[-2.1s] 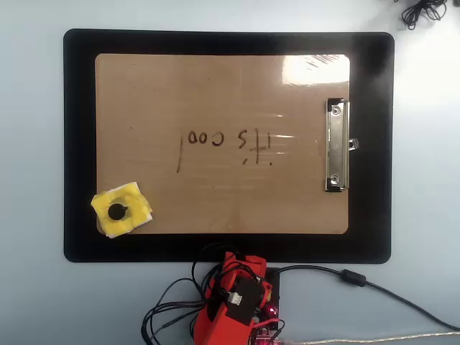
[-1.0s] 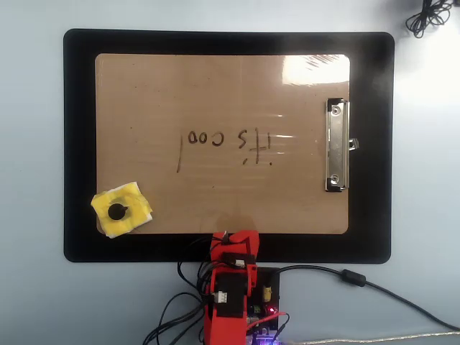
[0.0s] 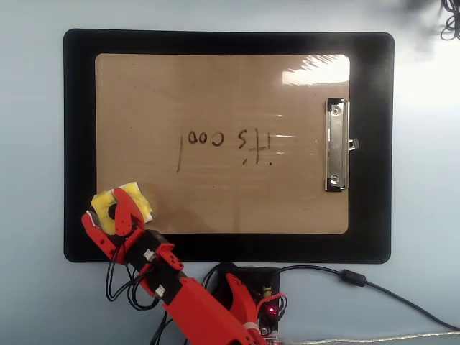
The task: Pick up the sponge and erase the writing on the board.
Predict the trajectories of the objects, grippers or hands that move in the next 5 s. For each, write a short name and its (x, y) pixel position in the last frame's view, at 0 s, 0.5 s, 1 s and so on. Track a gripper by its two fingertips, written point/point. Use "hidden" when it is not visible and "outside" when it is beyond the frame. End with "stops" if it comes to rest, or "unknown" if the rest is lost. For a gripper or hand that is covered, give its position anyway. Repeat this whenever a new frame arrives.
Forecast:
yellow sponge with black knob: (121, 210) (121, 210) (121, 210) (121, 210) (133, 200) (191, 162) (238, 146) (255, 152) (253, 167) (260, 142) (257, 138)
red robot gripper: (87, 212)/(116, 189) (93, 211)/(116, 186) (103, 211)/(124, 187) (105, 217)/(122, 193) (119, 203)/(130, 189) (180, 157)/(195, 150) (236, 134)/(247, 134) (256, 137)/(266, 140) (254, 151)/(263, 153) (262, 126)/(270, 129) (259, 121)/(268, 124)

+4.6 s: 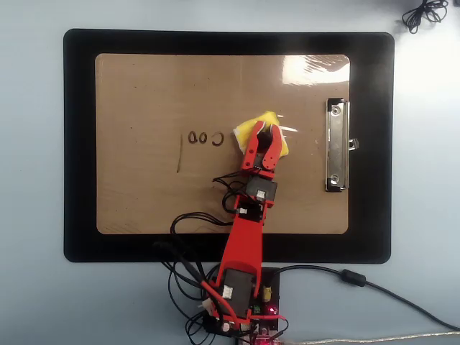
yellow sponge with black knob: (261, 137) (256, 138) (249, 127) (237, 112) (224, 130) (209, 167) (200, 167) (184, 183) (167, 200) (205, 200) (175, 193)
red robot gripper: (263, 121)/(272, 124) (258, 121)/(267, 123) (250, 109)/(259, 111) (236, 93)/(246, 94) (220, 112)/(230, 112) (203, 151)/(213, 149) (191, 152)/(201, 149) (174, 169)/(184, 165) (157, 186)/(167, 181) (194, 185)/(204, 181) (162, 178)/(172, 173)

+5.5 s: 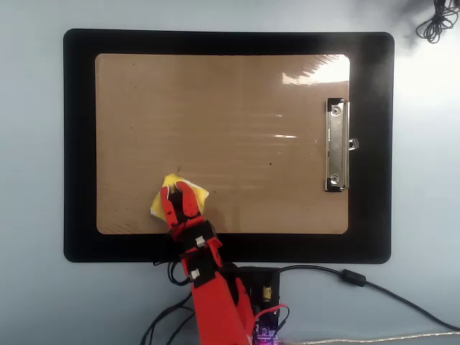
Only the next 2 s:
yellow sponge with black knob: (179, 202) (160, 199) (138, 202) (118, 206) (117, 207)
red robot gripper: (167, 187)/(178, 182) (144, 186)/(154, 181) (118, 190)/(127, 184) (95, 198)/(107, 189) (92, 206)/(119, 188)

